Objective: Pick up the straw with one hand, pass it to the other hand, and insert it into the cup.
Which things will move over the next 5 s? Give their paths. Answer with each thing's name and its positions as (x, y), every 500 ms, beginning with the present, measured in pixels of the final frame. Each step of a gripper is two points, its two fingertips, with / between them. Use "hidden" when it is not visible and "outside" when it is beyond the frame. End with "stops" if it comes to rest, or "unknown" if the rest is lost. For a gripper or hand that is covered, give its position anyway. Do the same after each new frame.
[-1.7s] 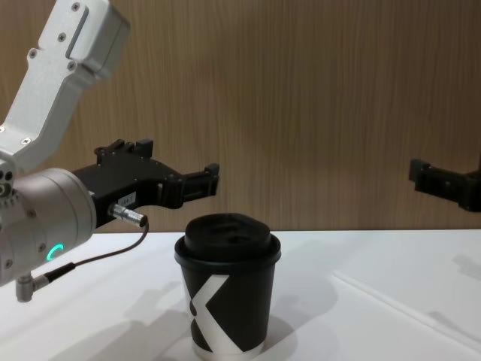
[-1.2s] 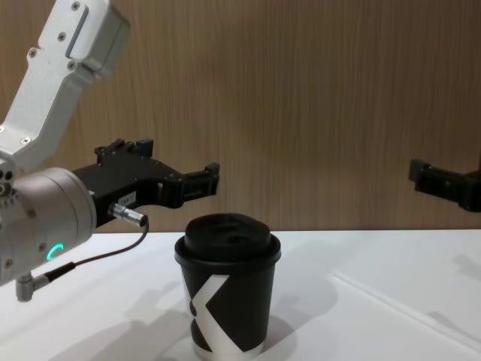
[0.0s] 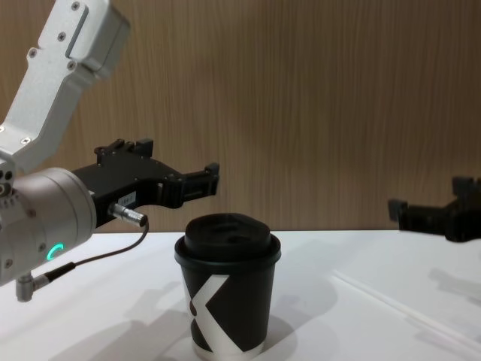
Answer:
white straw: (408, 311) (408, 311) (408, 311) (408, 311) (408, 311) (408, 311) (408, 308) (406, 304) (408, 277) (414, 217) (396, 133)
left gripper: (148, 144)/(215, 168) (148, 144)/(215, 168) (148, 144)/(215, 168) (148, 144)/(215, 168) (148, 144)/(215, 168) (148, 144)/(215, 168) (148, 144)/(215, 168) (148, 144)/(215, 168) (148, 144)/(215, 168) (148, 144)/(215, 168) (150, 134)/(217, 157)
right gripper: (393, 209)/(457, 186) (407, 242)/(465, 219) (421, 275)/(472, 253) (415, 293)/(464, 271) (406, 310)/(454, 287) (407, 311)/(439, 294) (414, 307)/(428, 299) (417, 303)/(423, 299) (418, 276)/(423, 272) (420, 215)/(425, 212) (395, 125)/(400, 122)

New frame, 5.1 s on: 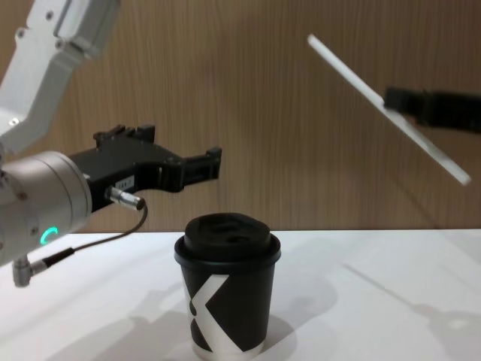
white straw: (389, 110) (335, 48) (316, 36) (297, 24) (285, 17) (285, 17) (284, 17) (284, 17) (283, 17) (281, 17) (280, 19)
left gripper: (150, 131)/(217, 153) (147, 96)/(216, 117) (133, 59)/(193, 72) (118, 22)/(171, 27) (123, 0)/(171, 0) (159, 0)/(204, 0) (195, 0)/(237, 0) (220, 0)/(251, 0) (240, 0)/(258, 0) (250, 0)/(258, 0) (254, 0)/(258, 0)
right gripper: (386, 101)/(391, 97) (325, 26)/(330, 23) (305, 16)/(309, 14) (284, 6)/(289, 5) (272, 0)/(276, 0) stops

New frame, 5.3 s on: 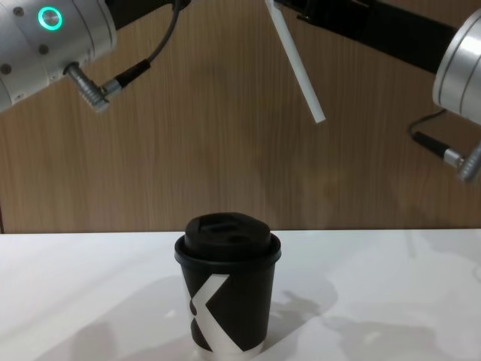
white straw: (279, 20) (271, 23) (250, 32) (228, 46) (216, 62) (210, 80) (209, 93) (209, 106) (221, 114) (225, 120) (233, 146)
left gripper: (255, 0)/(259, 0) (250, 0)/(253, 0) (233, 0)/(237, 0) (215, 0)/(219, 0) (204, 0)/(208, 0) (197, 4)/(202, 4) (199, 14)/(203, 13) (200, 23)/(204, 23) (215, 35)/(219, 33) (219, 43)/(224, 41) (227, 64)/(236, 62)
right gripper: (268, 0)/(276, 0) (249, 0)/(288, 0) (240, 0)/(299, 1) (254, 2)/(311, 10) (274, 6)/(328, 23) (278, 9)/(332, 26) stops

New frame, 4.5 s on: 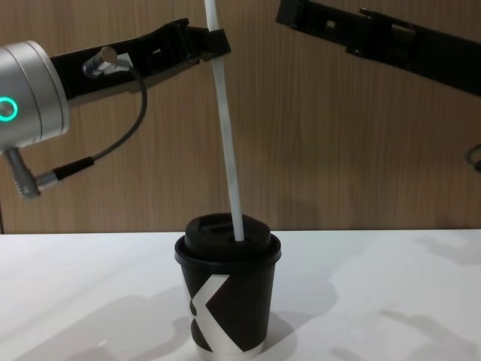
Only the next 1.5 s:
white straw: (225, 120) (233, 146) (242, 174) (254, 207)
left gripper: (219, 43)/(224, 41) (227, 64)/(236, 62) (226, 77)/(245, 71) (213, 77)/(249, 63)

